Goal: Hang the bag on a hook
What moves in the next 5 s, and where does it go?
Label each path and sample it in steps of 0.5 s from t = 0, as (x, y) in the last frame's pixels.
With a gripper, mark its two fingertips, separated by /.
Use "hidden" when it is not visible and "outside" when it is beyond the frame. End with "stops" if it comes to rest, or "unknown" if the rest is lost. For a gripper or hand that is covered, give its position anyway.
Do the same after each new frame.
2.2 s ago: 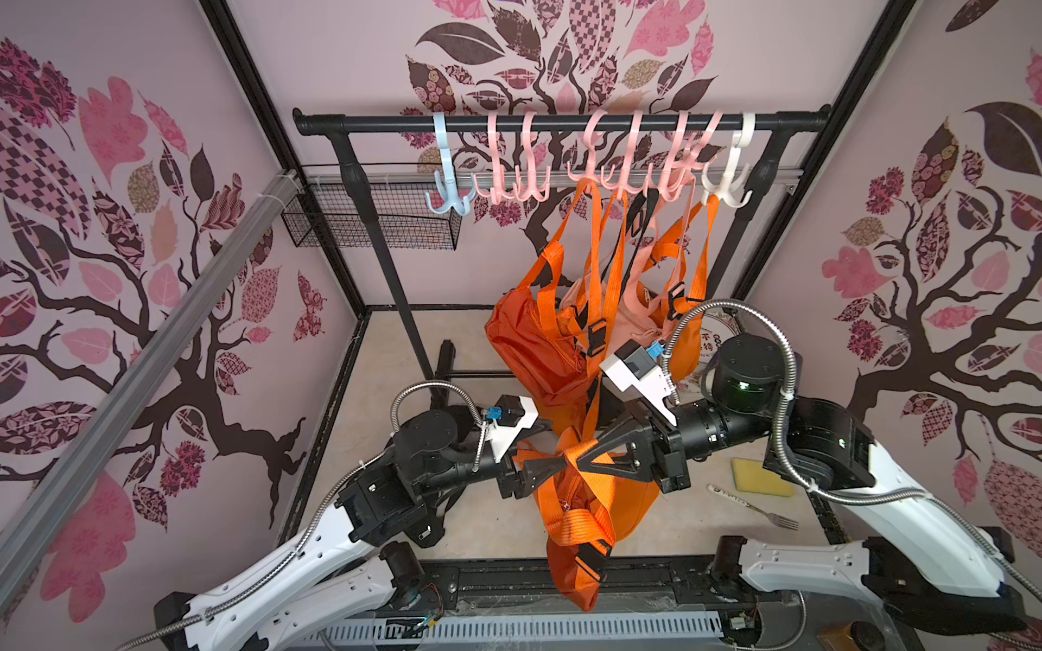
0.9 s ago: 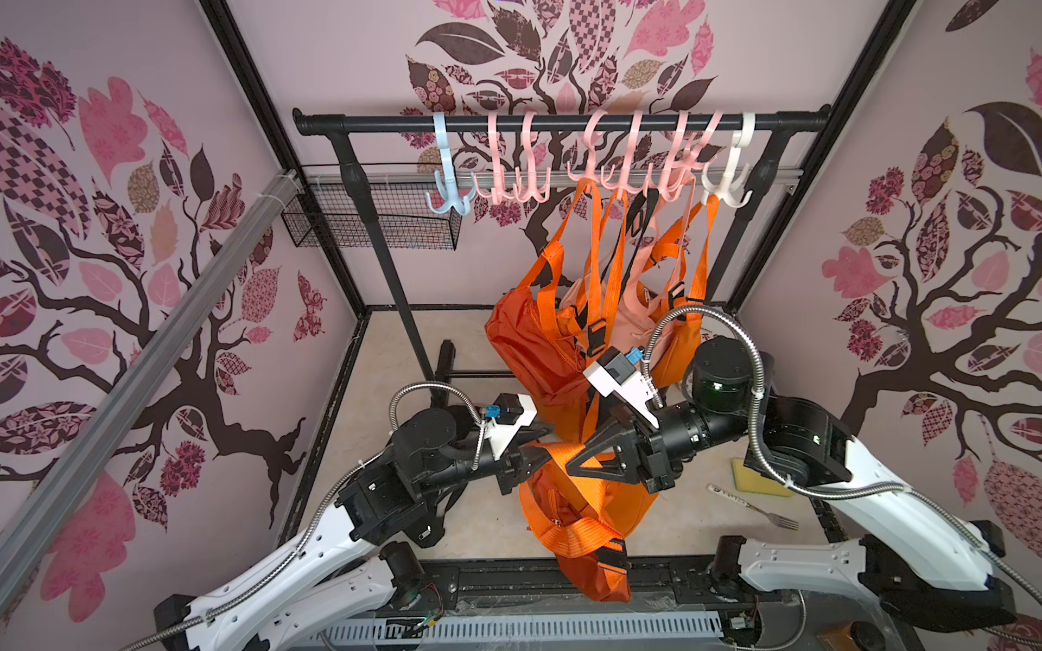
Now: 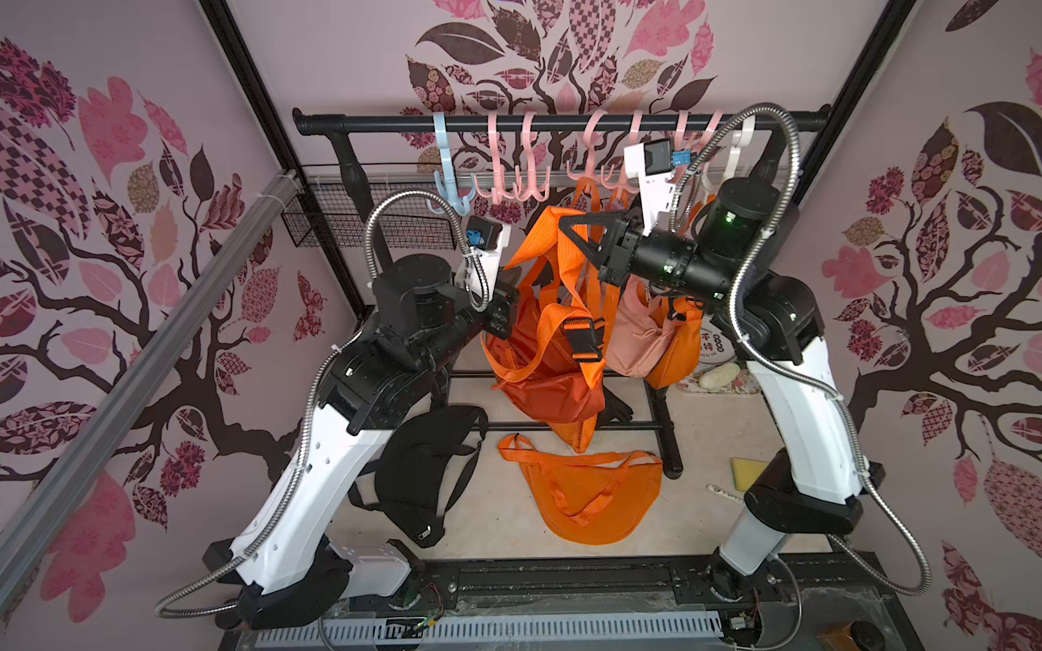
dark orange bag with black buckle: (545, 361) (545, 327) (545, 317) (543, 315) (542, 319) (544, 329) stops
left gripper: (515, 265)/(519, 272) (510, 226)/(515, 233) (506, 200)/(511, 207) (509, 204)/(514, 211) (512, 211)/(517, 218) (516, 220)/(526, 238) (513, 227)/(540, 245) (488, 279)/(522, 293) (433, 356)/(472, 363) (404, 386)/(446, 389) (404, 386)/(446, 389)
right gripper: (558, 220)/(560, 225) (563, 176)/(563, 181) (558, 159)/(558, 164) (553, 163)/(553, 167) (550, 181)/(550, 186) (560, 207)/(560, 212) (571, 215)/(568, 221) (608, 214)/(589, 225) (609, 312)/(578, 332) (576, 446)/(560, 456) (570, 467)/(560, 474)

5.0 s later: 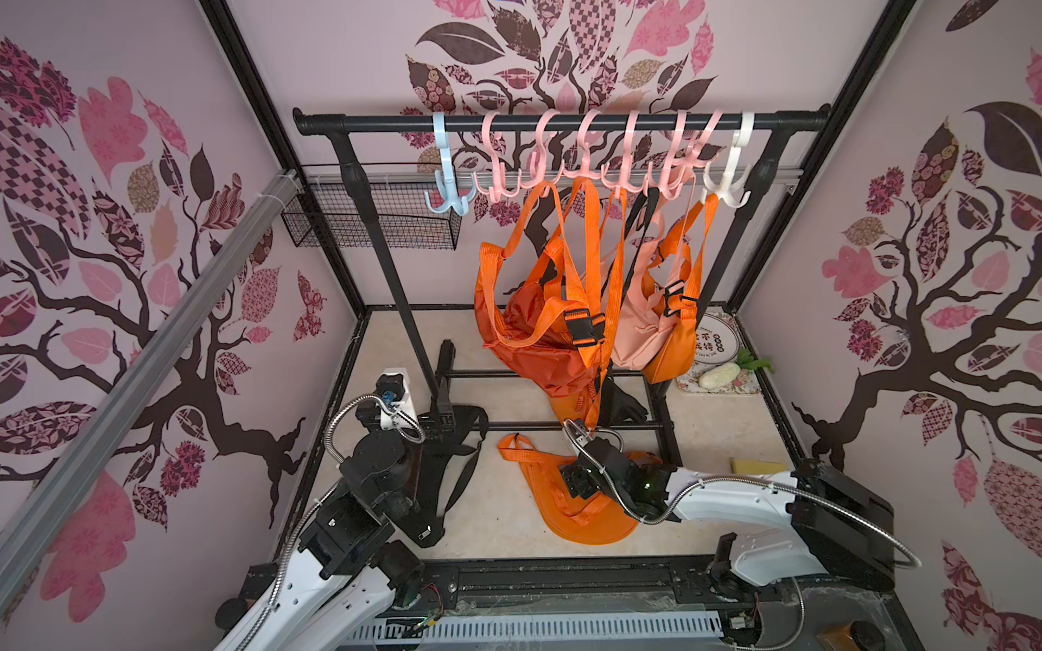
bright orange crescent bag: (589, 492) (589, 492) (586, 487) (570, 477) (571, 478) (571, 478) (571, 478) (565, 492) (556, 510) (541, 501) (519, 452)
left gripper: (404, 386)/(446, 389) (404, 386)/(446, 389) (404, 386)/(446, 389) (404, 386)/(446, 389) (404, 386)/(446, 389) (407, 386)/(449, 390) (411, 386)/(452, 390) (452, 402)/(490, 417) (499, 421)/(531, 452) (514, 409)/(538, 448) (490, 353)/(506, 380)
right gripper: (570, 467)/(560, 474) (560, 474)/(552, 482) (555, 465)/(547, 474) (539, 457)/(531, 465) (551, 468)/(542, 475) (561, 483)/(552, 491) (570, 500)/(563, 508) (568, 472)/(563, 478) (568, 440)/(565, 445) (565, 401)/(562, 406) (543, 338)/(541, 342)

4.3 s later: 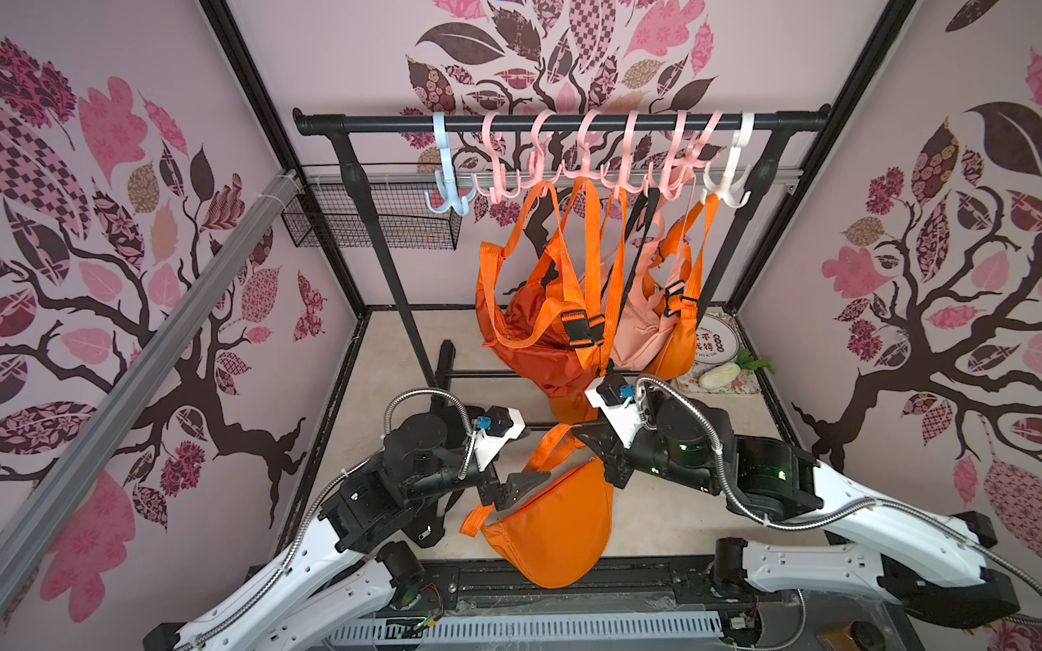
bright orange crescent bag: (550, 521) (528, 472) (506, 423) (484, 374) (500, 339) (490, 334) (492, 336) (495, 342) (499, 347) (501, 350) (490, 345)
left gripper: (524, 431)/(550, 475) (500, 375)/(519, 407) (475, 320)/(487, 339) (451, 264)/(456, 270) (462, 207)/(467, 213) (464, 197)/(469, 203) (473, 203)/(480, 211) (477, 216)/(491, 226) (472, 238)/(498, 249) (464, 297)/(497, 309) (377, 380)/(419, 371)
right gripper: (573, 426)/(570, 431) (552, 363)/(549, 368) (531, 299)/(529, 304) (510, 236)/(508, 241) (502, 202)/(500, 207) (508, 187)/(508, 192) (506, 200)/(505, 205) (515, 215)/(512, 220) (539, 216)/(535, 221) (566, 220)/(543, 229) (561, 324)/(536, 352)

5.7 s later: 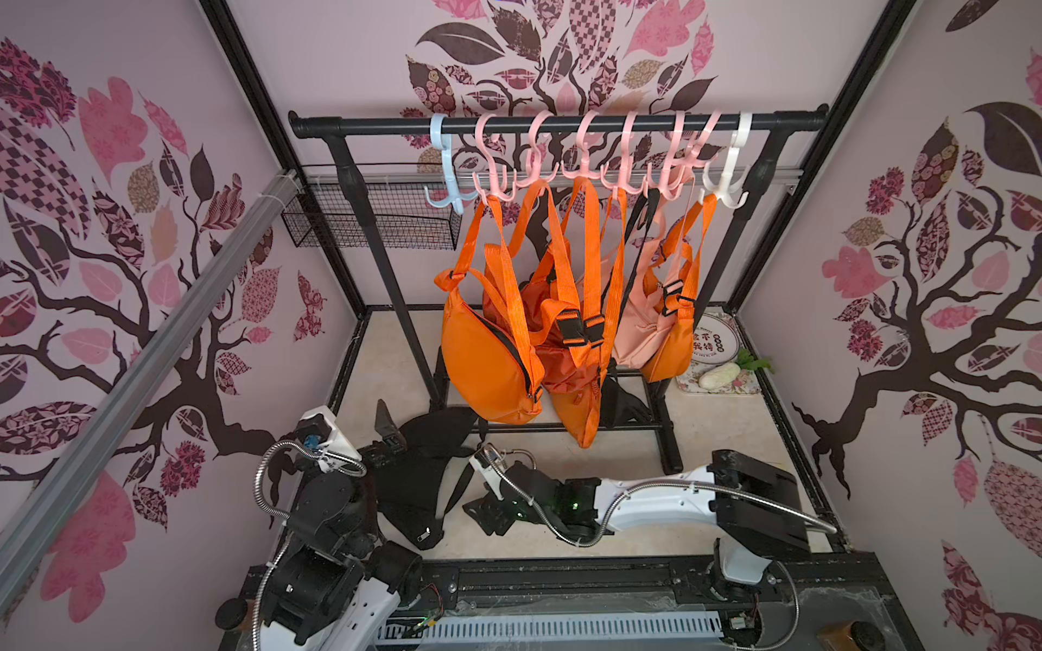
black sling bag: (422, 467) (422, 467) (420, 466) (458, 475) (503, 486) (529, 493) (525, 493) (520, 492) (512, 483) (520, 474) (542, 483)
left gripper: (337, 417)/(381, 399) (322, 423)/(366, 405) (322, 423)/(366, 405) (341, 415)/(385, 402) (362, 406)/(406, 399) (383, 400)/(427, 399) (394, 401)/(438, 402) (405, 402)/(448, 406) (430, 406)/(471, 424) (462, 410)/(493, 434) (484, 418)/(493, 425)
right gripper: (475, 495)/(462, 508) (417, 461)/(409, 470) (404, 455)/(399, 462) (445, 460)/(440, 466) (495, 466)/(490, 473) (534, 473)/(529, 480) (531, 465)/(527, 471) (526, 455)/(522, 460) (518, 423)/(515, 428) (520, 393)/(516, 397) (531, 381)/(527, 386)

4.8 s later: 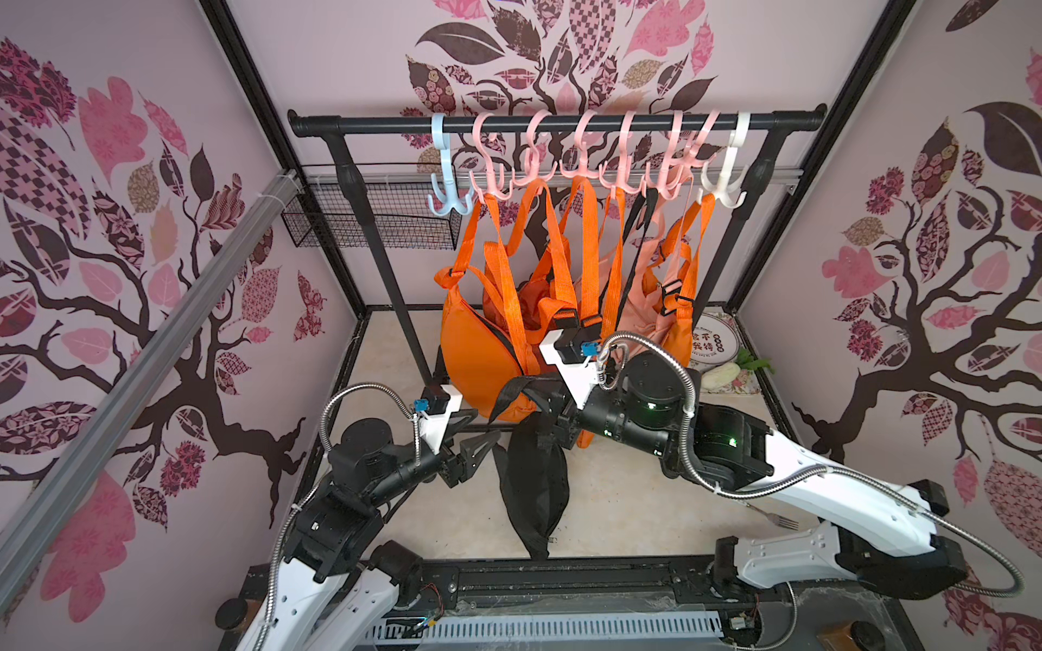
black sling bag: (532, 472) (532, 468) (516, 441) (465, 387) (460, 365) (467, 365) (467, 363) stops
left gripper: (477, 412)/(500, 433) (462, 380)/(471, 386) (427, 317)/(433, 321) (396, 210)/(402, 214) (407, 177)/(414, 182) (416, 197)/(429, 203) (418, 227)/(440, 234) (420, 258)/(452, 266) (402, 343)/(439, 347) (396, 399)/(433, 401) (396, 395)/(431, 399)
right gripper: (524, 384)/(521, 389) (510, 352)/(507, 357) (475, 304)/(474, 309) (451, 254)/(449, 259) (459, 226)/(457, 230) (479, 223)/(471, 233) (502, 235)/(484, 253) (525, 247)/(496, 273) (631, 305)/(595, 334) (698, 401)/(660, 405) (716, 399)/(674, 400)

